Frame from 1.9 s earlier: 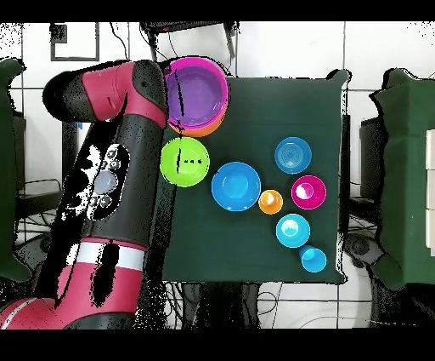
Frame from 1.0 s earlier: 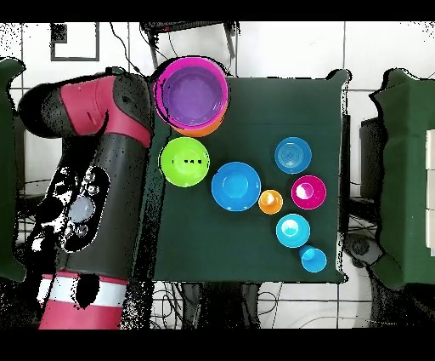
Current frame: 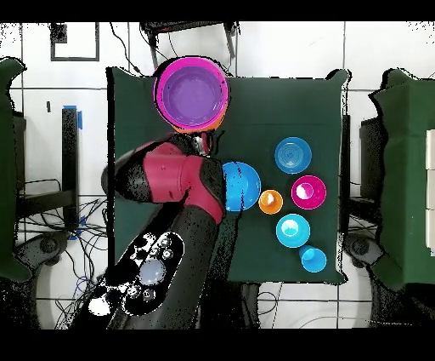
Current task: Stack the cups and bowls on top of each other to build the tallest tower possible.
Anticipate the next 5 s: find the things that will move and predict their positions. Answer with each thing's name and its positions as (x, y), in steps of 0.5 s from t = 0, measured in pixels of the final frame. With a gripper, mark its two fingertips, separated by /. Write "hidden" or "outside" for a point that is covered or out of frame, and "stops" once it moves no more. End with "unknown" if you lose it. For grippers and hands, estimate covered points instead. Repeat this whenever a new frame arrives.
gripper: (198, 134)/(212, 132) (197, 161)/(210, 159) (179, 179)/(191, 176) (164, 186)/(175, 182) (165, 190)/(176, 186) (169, 192)/(179, 188) (172, 194)/(182, 190) (175, 193)/(185, 190) (182, 192)/(192, 188) (171, 184)/(181, 179) (155, 179)/(164, 174)

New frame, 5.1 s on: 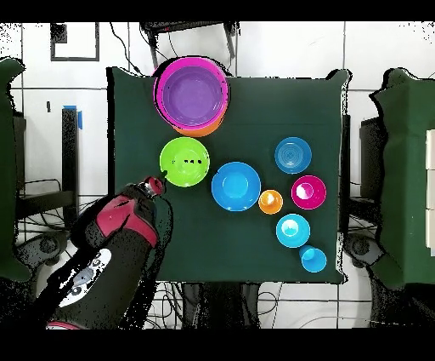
green bowl: (185, 161) (185, 161) (185, 161) (185, 161) (185, 161) (185, 161) (185, 161) (183, 163) (181, 163) (175, 162) (175, 163)
gripper: (154, 179)/(163, 173) (152, 174)/(161, 168) (154, 174)/(163, 168) (157, 175)/(165, 170) (159, 176)/(167, 170) (161, 177)/(168, 172) (160, 177)/(168, 171) (158, 177)/(166, 171) (156, 177)/(164, 171) (159, 172)/(159, 172) (157, 169)/(157, 169)

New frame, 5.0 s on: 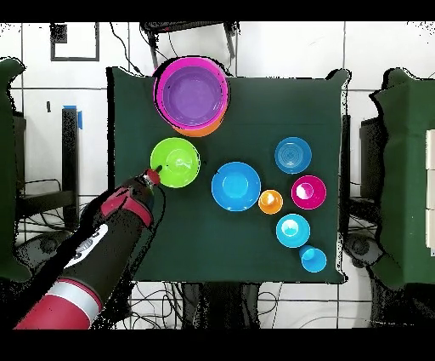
green bowl: (175, 163) (175, 163) (177, 163) (177, 163) (177, 163) (177, 163) (177, 163) (178, 163) (178, 159) (177, 158) (170, 152)
gripper: (157, 169)/(157, 169) (157, 169)/(157, 169) (155, 173)/(161, 169) (156, 176)/(164, 171) (155, 176)/(163, 170) (152, 173)/(161, 168) (149, 170)/(157, 164) (150, 168)/(155, 165) (153, 167)/(153, 167) (153, 167)/(153, 167) (147, 161)/(147, 161)

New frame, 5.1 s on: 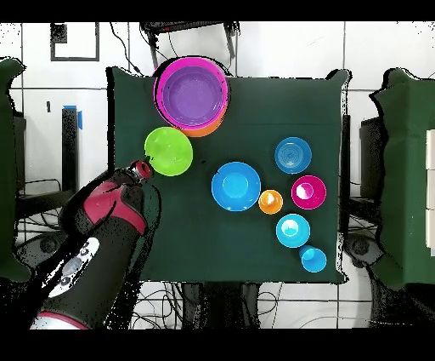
green bowl: (169, 151) (141, 162) (136, 160) stops
gripper: (146, 159)/(146, 159) (142, 158)/(142, 158) (145, 157)/(145, 157) (149, 154)/(149, 154) (151, 154)/(151, 154) (143, 162)/(143, 162) (134, 171)/(134, 171) (133, 175)/(133, 175) (132, 171)/(132, 171) (126, 171)/(126, 171) (119, 172)/(119, 172)

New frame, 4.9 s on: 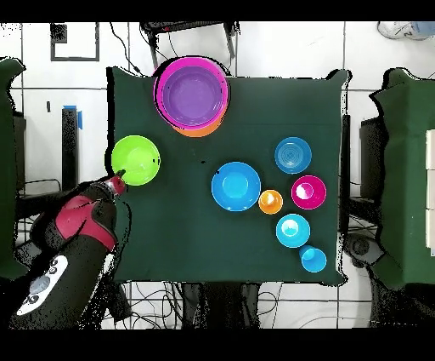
gripper: (119, 172)/(119, 172) (116, 170)/(118, 169) (112, 166)/(122, 164) (108, 162)/(119, 159) (106, 159)/(116, 156) (108, 160)/(118, 158) (112, 163)/(122, 160) (112, 163)/(122, 160) (112, 163)/(122, 160) (117, 162)/(117, 162) (118, 163)/(118, 163)

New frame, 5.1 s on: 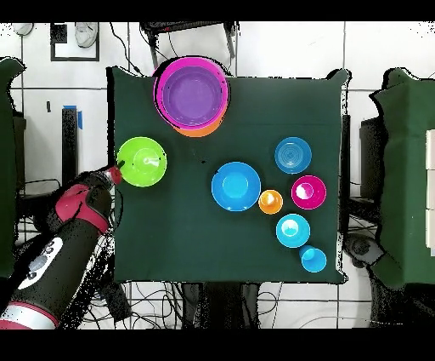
green bowl: (142, 161) (145, 163) (153, 166) (160, 170) (156, 170) (146, 163) (139, 146) (150, 112) (150, 103) (139, 107) (127, 112)
gripper: (119, 163)/(119, 163) (121, 163)/(121, 163) (128, 164)/(128, 164) (134, 167)/(134, 167) (128, 168)/(128, 168) (110, 165)/(110, 165) (98, 152)/(98, 152) (114, 118)/(114, 118) (113, 112)/(113, 112) (103, 119)/(103, 119) (95, 127)/(95, 127)

